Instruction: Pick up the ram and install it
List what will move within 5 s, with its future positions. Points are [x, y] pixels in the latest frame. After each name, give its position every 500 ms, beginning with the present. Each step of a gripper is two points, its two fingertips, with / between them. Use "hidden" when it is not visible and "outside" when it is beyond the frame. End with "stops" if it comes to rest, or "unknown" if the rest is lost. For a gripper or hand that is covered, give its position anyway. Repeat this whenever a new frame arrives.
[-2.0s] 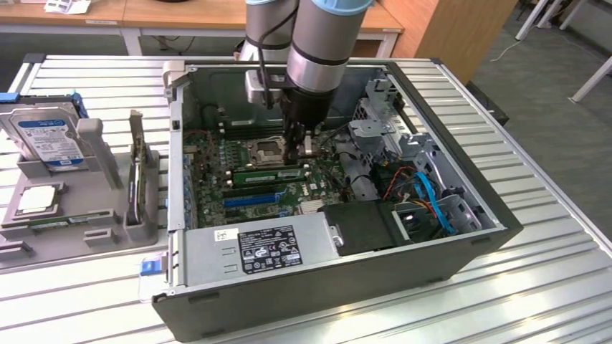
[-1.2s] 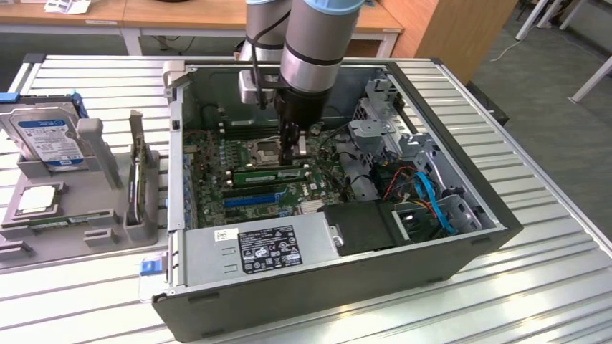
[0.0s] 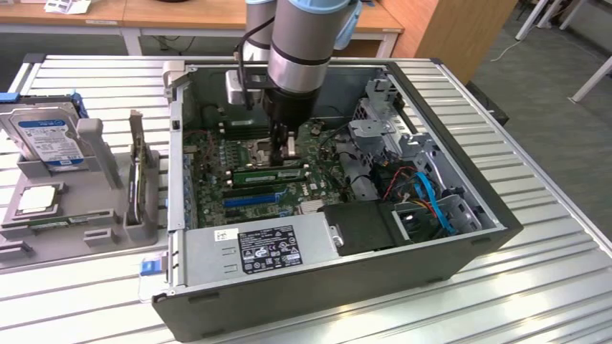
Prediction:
black robot gripper: [276, 165]/[277, 162] [272, 166]/[273, 163] [269, 166]/[270, 163] [267, 167]/[267, 164] [265, 167]/[265, 164] [263, 167]/[263, 164] stops

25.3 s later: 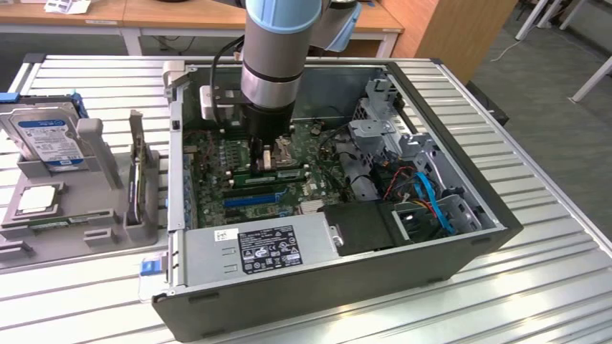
black robot gripper: [257, 176]/[257, 173] [257, 176]/[257, 173] [257, 176]/[257, 173] [257, 175]/[257, 172] [257, 174]/[257, 171] [257, 171]/[257, 168] [257, 168]/[257, 165] [257, 165]/[257, 162] [257, 163]/[257, 160] stops

